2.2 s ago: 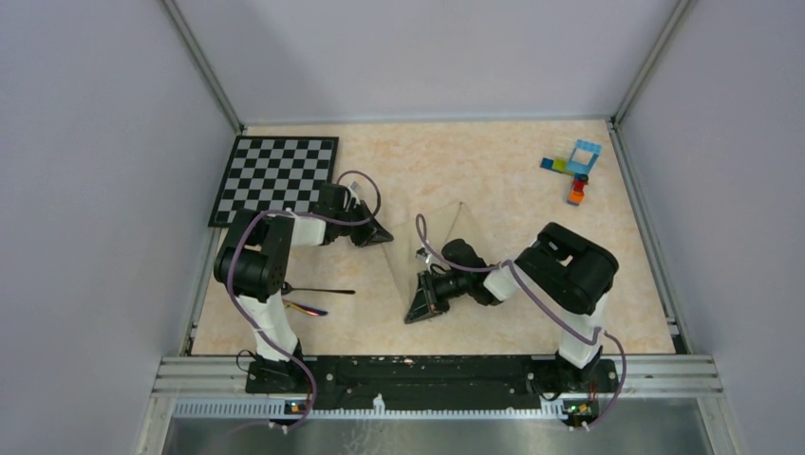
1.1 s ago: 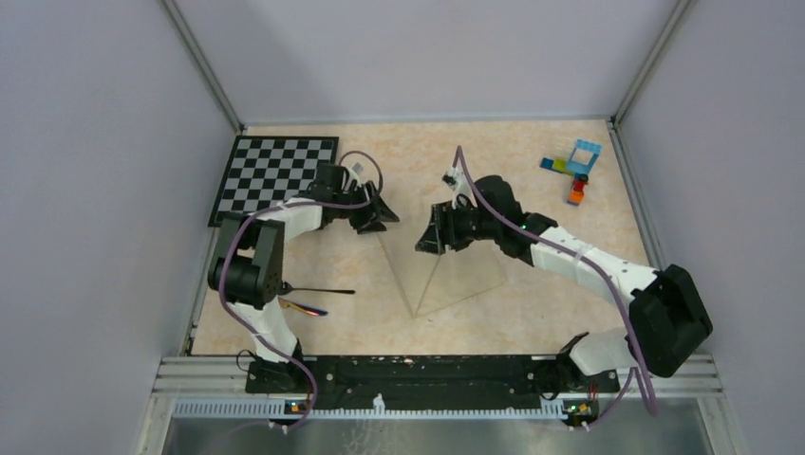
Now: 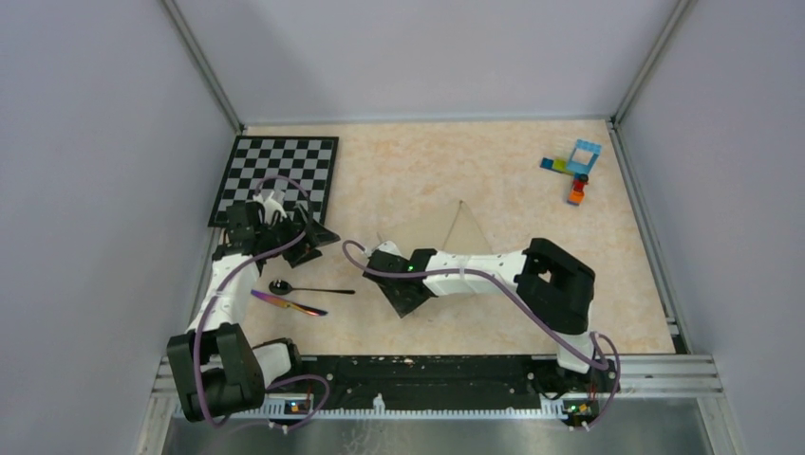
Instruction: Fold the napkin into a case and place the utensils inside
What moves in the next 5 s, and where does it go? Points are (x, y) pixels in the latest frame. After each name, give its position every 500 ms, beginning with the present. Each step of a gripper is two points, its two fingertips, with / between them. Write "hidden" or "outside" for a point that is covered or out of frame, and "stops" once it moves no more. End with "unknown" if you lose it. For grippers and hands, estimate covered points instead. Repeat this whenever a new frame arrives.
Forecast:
beige cloth napkin: (441, 259) (441, 259) (441, 259) (441, 259) (441, 259) (441, 259) (441, 259) (441, 259) (441, 259) (429, 262) (357, 288)
robot's left gripper: (322, 252)/(338, 237) (324, 254)/(340, 239) (365, 273)/(377, 256) (382, 268)/(391, 248) (392, 255)/(396, 247) (393, 249)/(393, 249) (394, 250)/(394, 250) (393, 249)/(393, 249) (393, 249)/(393, 249) (393, 238)/(393, 238) (325, 220)/(325, 220)
robot's right gripper: (405, 308)/(415, 301) (407, 300)/(408, 300) (414, 292)/(414, 292) (415, 291)/(415, 291) (412, 291)/(412, 291) (412, 293)/(412, 293) (404, 309)/(416, 300) (401, 297)/(411, 290) (403, 294)/(405, 292) (405, 284)/(405, 284) (331, 289)/(331, 289)

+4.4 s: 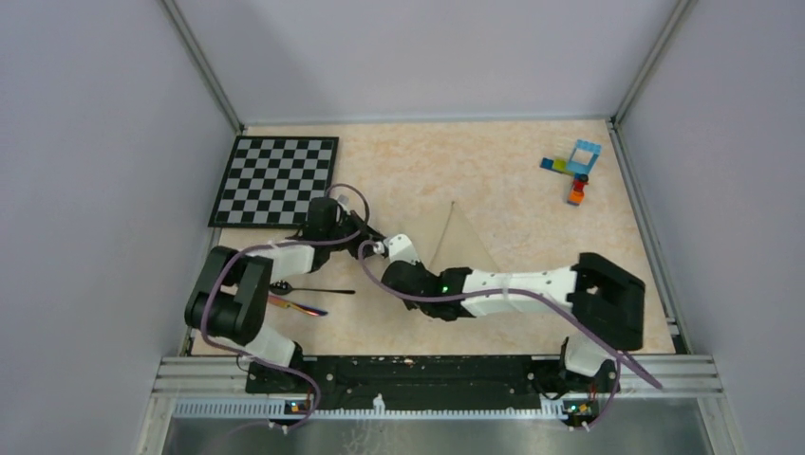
beige cloth napkin: (439, 259) (366, 285) (348, 302) (389, 287) (409, 266) stops
robot's left gripper: (393, 242)/(393, 242) (334, 222)/(334, 222) (379, 244)/(379, 244) (430, 250)/(430, 250) (450, 224)/(469, 223) (443, 260)/(461, 261) (450, 299)/(460, 301) (462, 302)/(462, 302) (456, 296)/(467, 299) (443, 292)/(456, 294) (440, 297)/(455, 298)
robot's right gripper: (408, 286)/(408, 286) (340, 288)/(340, 288) (396, 297)/(396, 297) (441, 300)/(441, 300) (460, 299)/(470, 299) (472, 289)/(479, 292) (469, 299)/(473, 300) (465, 306)/(465, 306) (476, 274)/(482, 277) (469, 229)/(473, 232) (461, 228)/(465, 231)

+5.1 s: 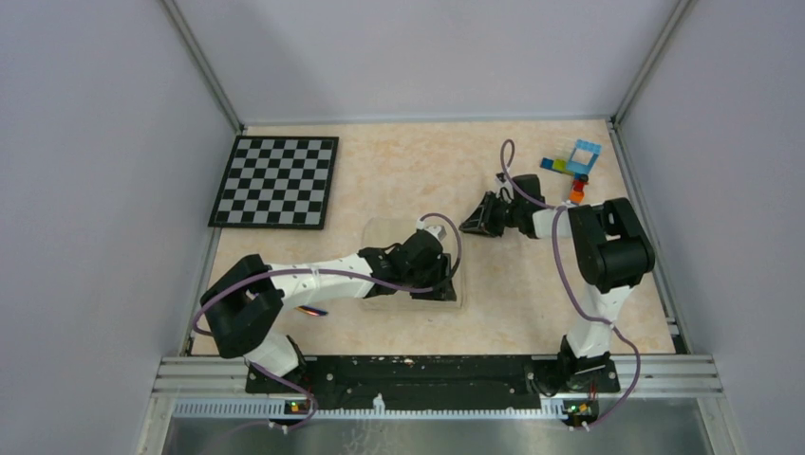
robot's left gripper: (440, 297)/(455, 297) (438, 299)/(452, 300) (438, 299)/(451, 299) (438, 298)/(451, 299) (464, 251)/(480, 252) (464, 231)/(475, 233) (464, 232)/(468, 233) (467, 230)/(467, 230) (469, 229)/(469, 229) (466, 232)/(472, 233) (450, 270)/(470, 272)
robot's right gripper: (460, 228)/(463, 230) (458, 228)/(460, 229) (458, 226)/(458, 226) (465, 228)/(465, 228) (477, 228)/(480, 229) (474, 231)/(474, 231) (473, 230)/(473, 230) (472, 230)/(472, 230) (472, 231)/(472, 231) (472, 231)/(472, 231) (483, 234)/(488, 237)

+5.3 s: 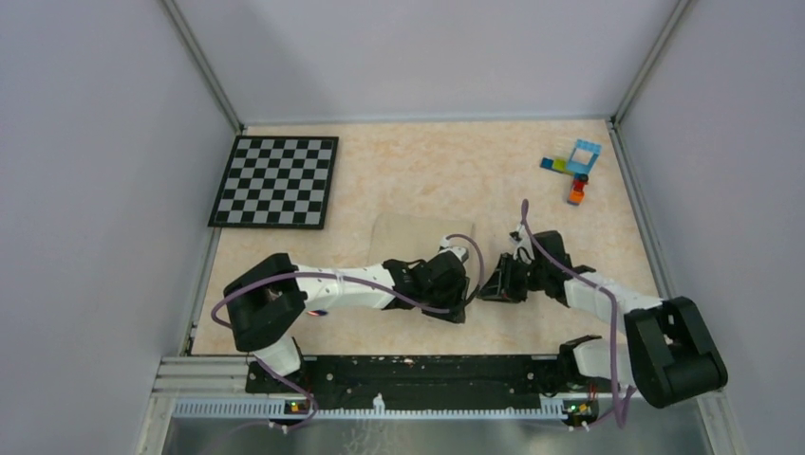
beige cloth napkin: (420, 261) (420, 261) (420, 261) (420, 261) (420, 261) (420, 261) (420, 261) (420, 261) (420, 261) (433, 255) (437, 254)
robot's left gripper: (448, 314)/(463, 318) (463, 300)/(472, 303) (456, 302)/(463, 304) (462, 304)/(462, 304) (462, 301)/(467, 303) (456, 304)/(460, 305) (462, 305)/(462, 305) (459, 304)/(472, 310) (411, 288)/(435, 293) (396, 264)/(420, 263) (391, 214)/(406, 207)
robot's right gripper: (478, 294)/(482, 296) (475, 308)/(478, 309) (470, 308)/(472, 309) (469, 307)/(469, 308) (467, 307)/(467, 307) (466, 307)/(466, 307) (466, 307)/(466, 307) (469, 303)/(472, 304) (460, 298)/(469, 301) (482, 278)/(483, 279) (459, 217)/(471, 219)

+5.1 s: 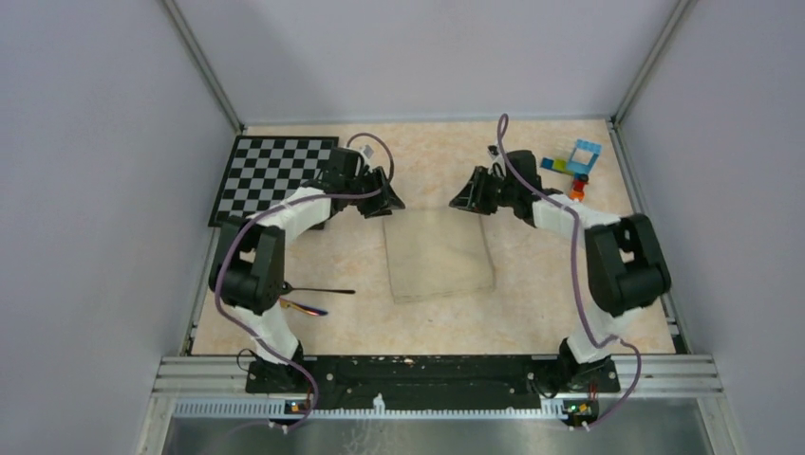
robot's left gripper: (393, 211)/(404, 206) (393, 215)/(398, 213) (393, 215)/(397, 213) (393, 215)/(396, 213) (393, 215)/(396, 213) (391, 217)/(398, 213) (415, 254)/(424, 252) (416, 300)/(424, 300) (362, 231)/(392, 226) (329, 240)/(360, 228) (325, 249)/(355, 236)
robot's right gripper: (452, 204)/(458, 206) (460, 210)/(462, 212) (454, 201)/(458, 203) (474, 233)/(479, 236) (457, 266)/(462, 269) (476, 270)/(484, 272) (479, 270)/(489, 272) (486, 274)/(494, 276) (437, 265)/(456, 245) (406, 308)/(417, 278) (399, 315)/(415, 303)

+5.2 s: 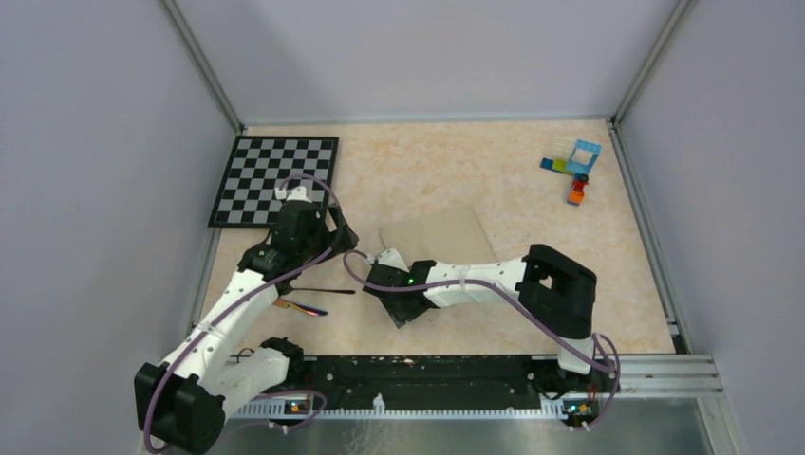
robot's left gripper: (325, 251)/(355, 238) (313, 252)/(342, 236) (301, 250)/(328, 231) (311, 246)/(337, 229) (356, 264)/(371, 247) (358, 267)/(373, 252) (371, 279)/(388, 266) stops
robot's right gripper: (403, 316)/(419, 305) (399, 308)/(415, 296) (402, 309)/(413, 300) (407, 303)/(407, 303) (400, 299)/(400, 299) (409, 311)/(417, 306) (477, 265)/(489, 266) (499, 277)/(506, 278) (497, 285)/(503, 286) (500, 287)/(500, 287) (506, 275)/(506, 275)

